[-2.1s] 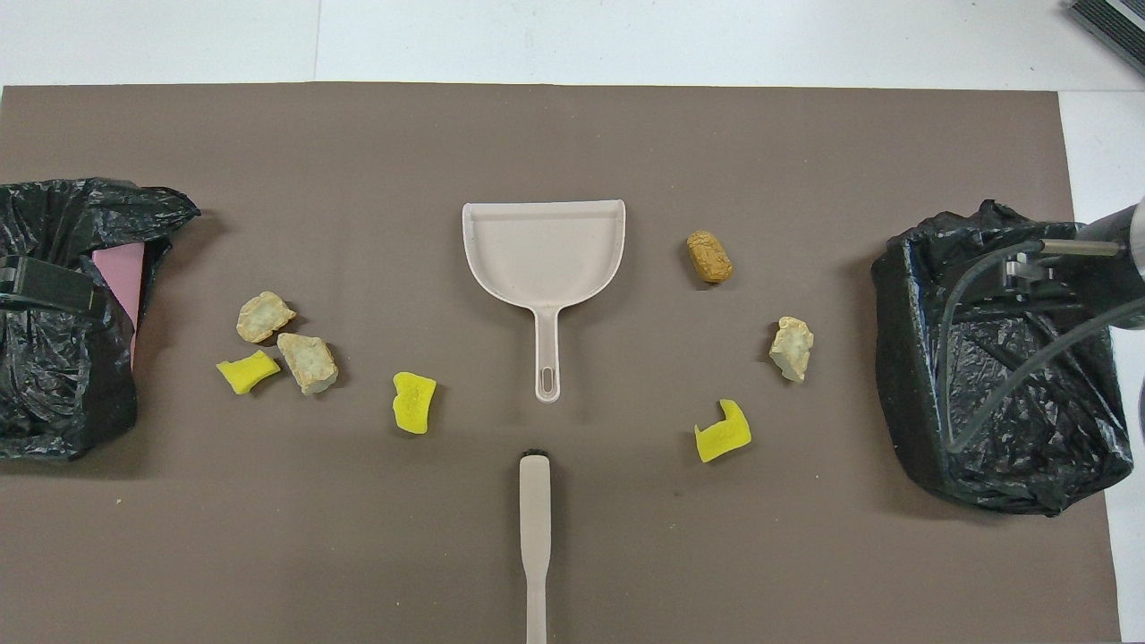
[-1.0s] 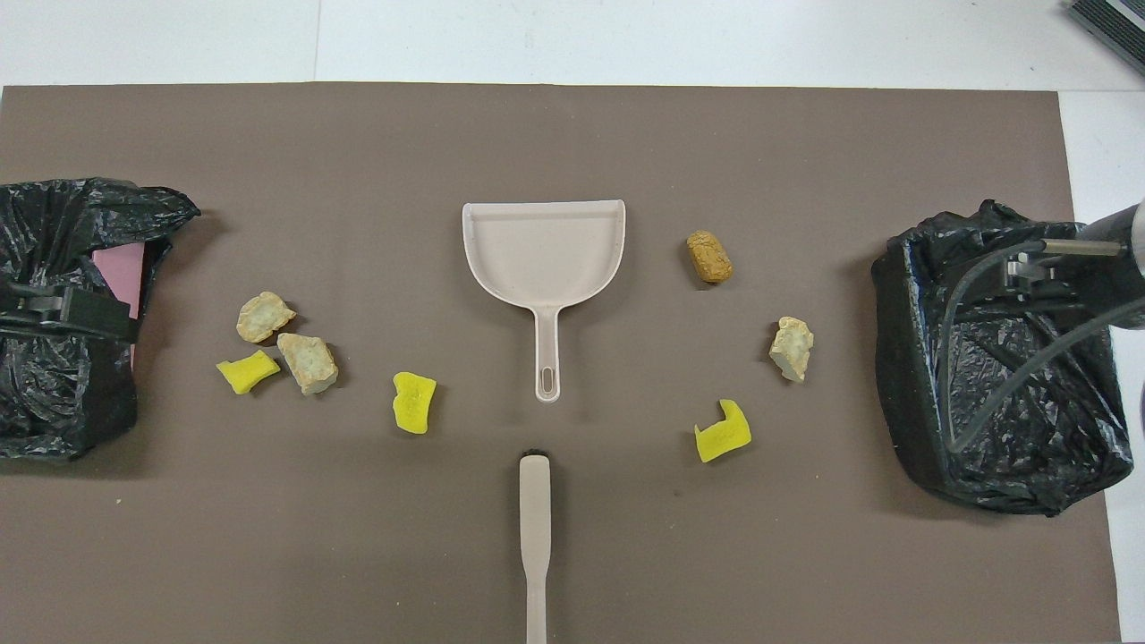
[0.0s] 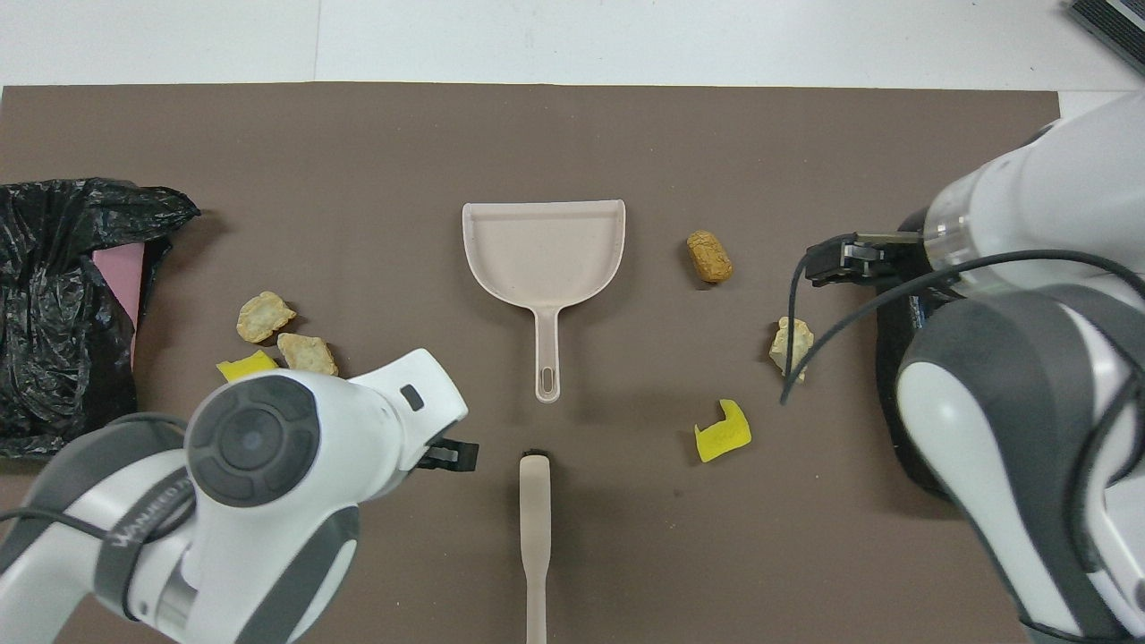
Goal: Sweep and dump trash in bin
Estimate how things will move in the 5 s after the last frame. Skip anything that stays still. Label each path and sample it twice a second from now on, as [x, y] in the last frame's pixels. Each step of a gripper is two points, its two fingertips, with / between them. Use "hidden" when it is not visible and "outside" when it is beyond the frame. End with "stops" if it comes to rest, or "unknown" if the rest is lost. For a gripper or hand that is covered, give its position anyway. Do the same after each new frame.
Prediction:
beige dustpan: [544, 272] [544, 272] [544, 272] [544, 272] [544, 272] [544, 272] [544, 272] [542, 269] [541, 266] [564, 270] [588, 318]
beige hand brush: [535, 547] [535, 547] [535, 547] [536, 547] [534, 545] [503, 517] [434, 456] [356, 413] [229, 379] [186, 388] [245, 384]
small bread chunk with striped crust: [265, 317] [265, 317] [265, 317] [265, 317] [265, 317] [265, 317] [265, 317] [265, 317] [265, 317] [271, 315] [306, 308]
small yellow sponge piece: [247, 370] [247, 370] [247, 370] [247, 370] [247, 370] [247, 370] [247, 370] [247, 370] [247, 370] [253, 371] [291, 378]
robot's left gripper: [449, 448]/[371, 435] [549, 548]/[476, 535] [589, 630]/[518, 618] [580, 631]/[514, 622] [557, 618]/[523, 615] [520, 571]/[501, 572] [455, 499]/[436, 503] [380, 456]/[359, 460] [236, 424]/[216, 428] [192, 438]/[172, 440] [251, 430]/[232, 430]
robot's right gripper: [906, 287]/[818, 279] [717, 301]/[641, 297] [635, 325]/[564, 324] [589, 341]/[522, 342] [589, 336]/[524, 340] [583, 334]/[530, 338] [581, 334]/[529, 338] [562, 337]/[540, 339] [567, 331]/[545, 334] [626, 343]/[606, 356] [673, 344]/[664, 364]

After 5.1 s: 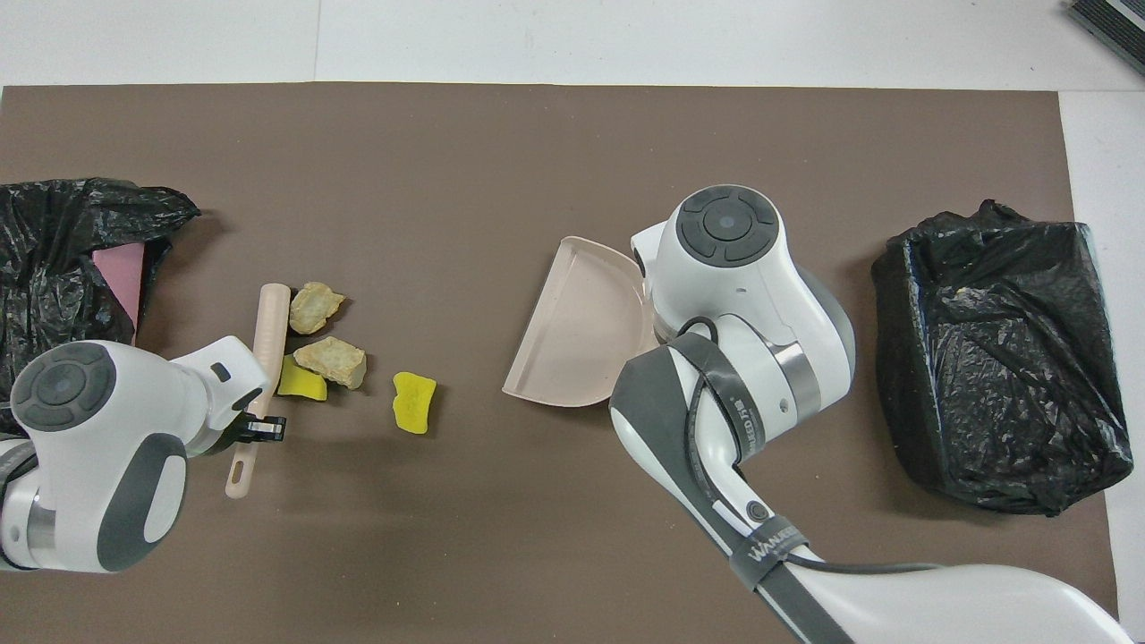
beige dustpan: [594, 331] [580, 368] [584, 382] [585, 385] [585, 385] [585, 385] [630, 360] [724, 315] [934, 340] [1039, 363] [1079, 374]
beige hand brush: [261, 383] [295, 388] [356, 400] [455, 417] [504, 415] [487, 394] [442, 404] [439, 459] [483, 520] [495, 533] [496, 533]
small bread chunk with striped crust: [315, 306] [350, 306] [397, 310] [494, 324] [553, 332] [555, 331] [597, 306] [687, 259] [882, 286] [987, 312] [1019, 326]
large pale bread chunk: [333, 361] [361, 360] [413, 355] [510, 367] [572, 376] [580, 374] [626, 351] [721, 307] [922, 332] [1035, 353] [1066, 367]
small yellow sponge piece: [301, 379] [336, 385] [399, 395] [499, 415] [553, 422] [555, 413] [599, 392] [691, 351] [897, 379] [1010, 401] [1037, 412]
yellow sponge piece: [413, 402] [413, 402] [451, 398] [538, 410] [596, 420] [603, 415] [649, 395] [745, 356] [953, 382] [1068, 401] [1101, 414]
robot's left gripper: [262, 430]/[242, 429] [291, 434]/[272, 432] [358, 446]/[340, 446] [470, 464]/[453, 464] [534, 474]/[516, 472] [495, 436]/[477, 437] [429, 442]/[410, 445] [454, 504]/[434, 507] [504, 575]/[485, 579] [522, 548]/[465, 562] [489, 413]/[422, 431]
robot's right gripper: [680, 348]/[673, 369] [668, 373]/[664, 394] [669, 377]/[668, 399] [669, 377]/[668, 399] [669, 377]/[668, 399] [668, 375]/[667, 397] [680, 363]/[678, 385] [823, 312]/[822, 336] [1042, 322]/[1044, 348] outside outside

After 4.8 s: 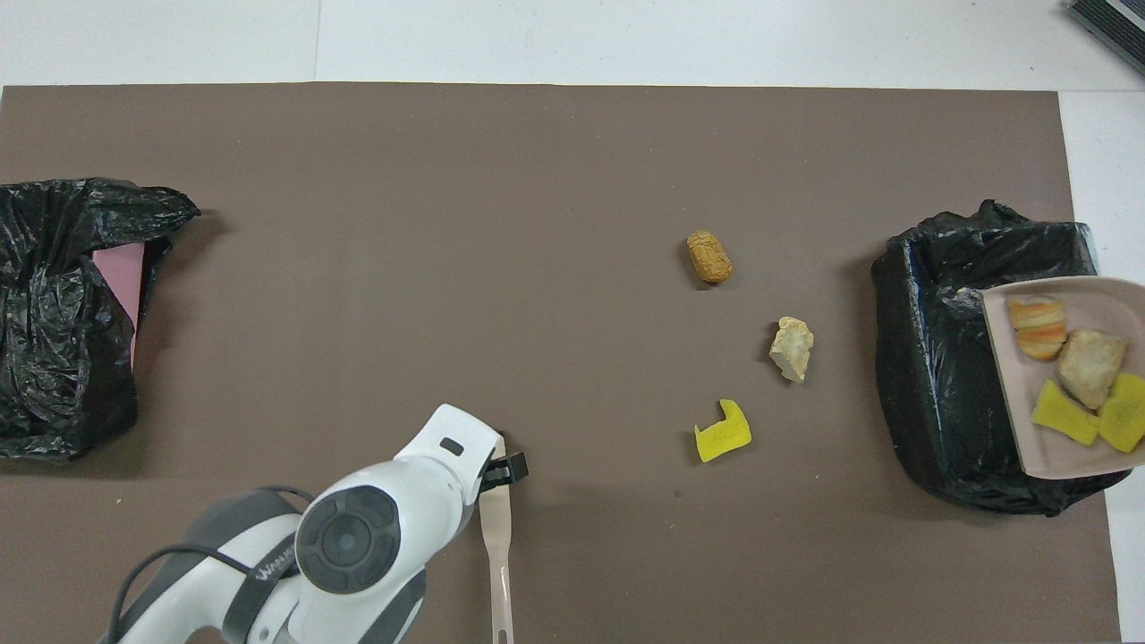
beige dustpan: [1086, 376] [1063, 370] [1052, 374] [1107, 376] [1104, 345] [1008, 286] [818, 226] [669, 220] [580, 236] [512, 252] [497, 273]
small bread chunk with striped crust: [1038, 327] [978, 324] [940, 319] [937, 317] [937, 317] [937, 317] hidden [937, 317] stops
large pale bread chunk: [1090, 365] [1012, 370] [962, 370] stops
small yellow sponge piece: [1065, 413] [974, 408] [959, 424] [969, 422] stops
yellow sponge piece: [1123, 411] [1049, 419] [1010, 431] [1025, 435] stops
robot's left gripper: [503, 458]/[435, 476] [456, 329]/[387, 349] [344, 276]/[266, 286] [217, 277]/[131, 283] [128, 302]/[25, 299] [108, 329]/[3, 326] [92, 335]/outside [99, 320]/outside [102, 327]/outside [106, 334]/outside [107, 337]/[1, 330]
robot's right gripper: outside outside outside outside outside outside [902, 280]/[877, 296] [710, 281]/[685, 286] [551, 309]/[527, 309] [514, 325]/[490, 324] [503, 345]/[480, 345]

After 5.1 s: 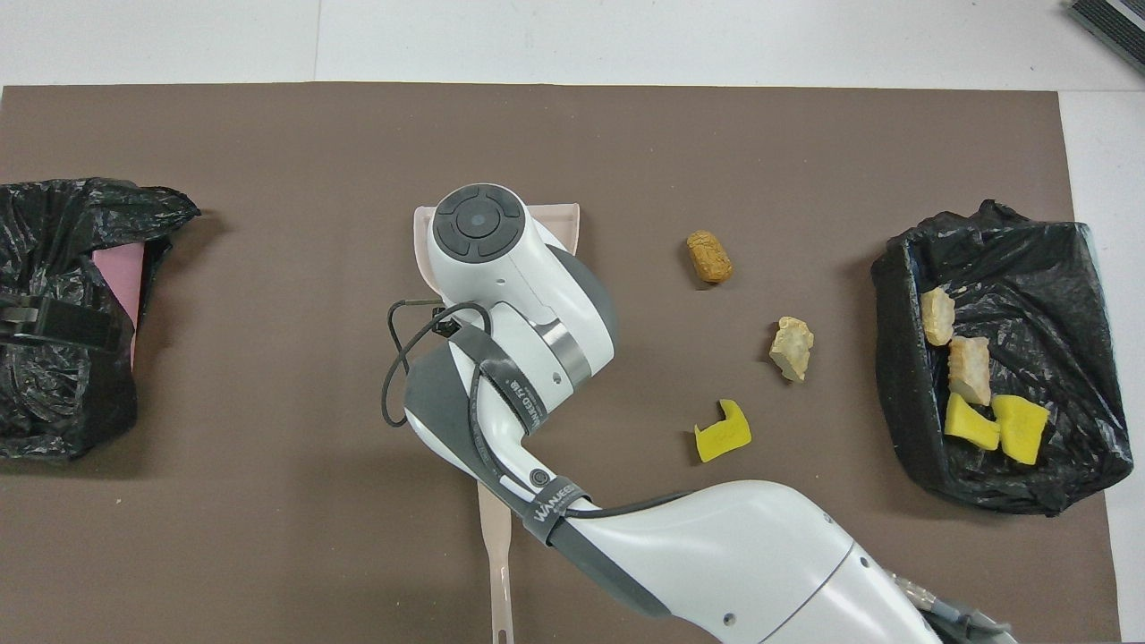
beige hand brush: [496, 533] [496, 533] [496, 533] [496, 533] [496, 533] [496, 533] [497, 533] [518, 536] [632, 530] [800, 485] [816, 419]
robot's left gripper: [107, 337]/[1, 330] [119, 339]/[15, 330] [203, 321]/[112, 307] [329, 305]/[245, 292] [457, 330]/[384, 321] [518, 362]/[450, 356] [524, 371]/[458, 366] [518, 376]/[474, 373] [505, 370]/[479, 368] [508, 355]/[477, 352] [491, 348]/[469, 344]
robot's right gripper: [503, 346]/[481, 346] [520, 343]/[463, 343] [524, 480]/[465, 488] [527, 608]/[475, 618] [524, 611]/[479, 619] [517, 597]/[476, 604] [507, 599]/[488, 601] [537, 611]/[517, 609] [686, 615]/[664, 609] [823, 541]/[802, 535] [815, 483]/[796, 477]

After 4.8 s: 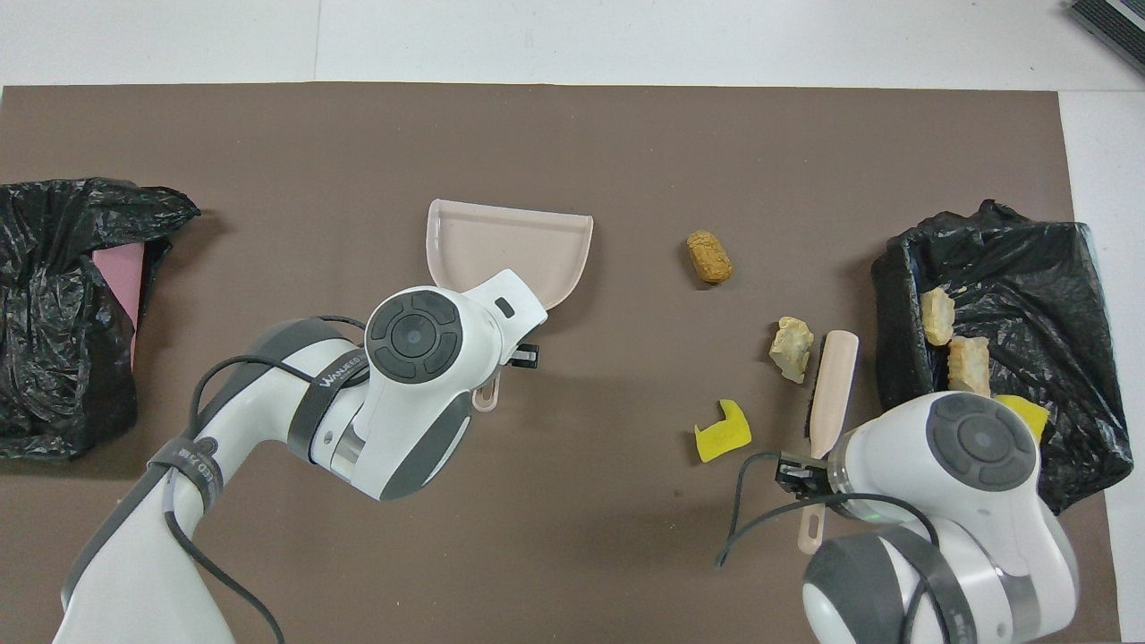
beige dustpan: [504, 277] [480, 254] [458, 286] [467, 317] [488, 317] [502, 324] [518, 343] stops
beige hand brush: [825, 435] [797, 385] [770, 354] [767, 330] [774, 329] [707, 358] [665, 355] [700, 321] [730, 285] [684, 298] [628, 362]
brown nugget: [709, 258] [709, 258] [700, 250] [683, 240] [681, 240] [676, 241] [676, 241] [676, 241] [670, 237] [627, 255] [554, 319]
pale bread chunk: [791, 347] [771, 322] [739, 296] [723, 283] [715, 286] [646, 324] [588, 370] [567, 382] stops
robot's left gripper: [502, 353]/[480, 351] [443, 331]/[423, 320] [367, 355]/[354, 335] [385, 358]/[376, 337] [408, 365]/[399, 345] [424, 377]/[416, 356] [430, 386]/[425, 364] stops
robot's right gripper: [817, 498]/[797, 492] [793, 441]/[775, 437] [770, 396]/[752, 395] [791, 376]/[774, 381] [790, 377]/[775, 385] [690, 423]/[675, 433] [661, 424]/[645, 434] [766, 333]/[749, 341] [757, 302]/[741, 310] [692, 347]/[677, 356] [646, 421]/[630, 431]

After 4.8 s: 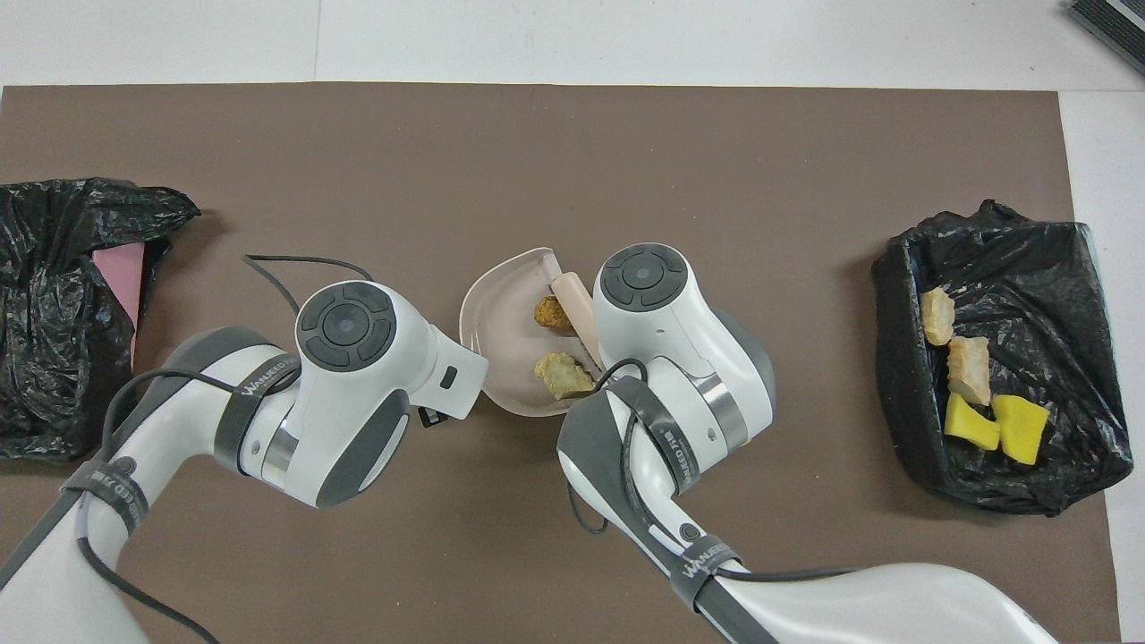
beige dustpan: [522, 340] [525, 341] [539, 364] [559, 391] [573, 412] [570, 409] [545, 371] [527, 345] [473, 284] [402, 238] [254, 250]
beige hand brush: [615, 361] [655, 365] [730, 390] [787, 430] [745, 454] [663, 443] [625, 421] [628, 409] [632, 423] [610, 483] [602, 535]
brown nugget: [558, 315] [546, 330] [552, 360] [571, 388] [586, 408] [568, 409] [530, 372] [507, 347] [451, 290] [378, 249] [232, 259]
pale bread chunk: [564, 376] [566, 378] [573, 406] [588, 437] [606, 458] [597, 458] [566, 423] [546, 388] [493, 329] [423, 288] [277, 305]
notched yellow sponge piece: hidden hidden [723, 433] [723, 433] [693, 434] [624, 417] [578, 374] [573, 352] [521, 286] [452, 244] [305, 259]
robot's left gripper: [432, 385]/[424, 364] [434, 378]/[427, 357] [437, 383]/[436, 361] [468, 414]/[467, 392] [483, 449]/[480, 426] [478, 442]/[475, 420] [447, 395]/[443, 374] [411, 363]/[406, 342] [356, 315]/[351, 293] [237, 273]/[231, 249] [93, 281]/[90, 255]
robot's right gripper: [652, 408]/[637, 418] [697, 430]/[679, 439] [787, 458]/[767, 460] [804, 512]/[784, 511] [720, 524]/[702, 526] [647, 498]/[629, 500] [643, 487]/[624, 490] [645, 482]/[626, 485] [647, 501]/[627, 502] [621, 602]/[601, 603] outside

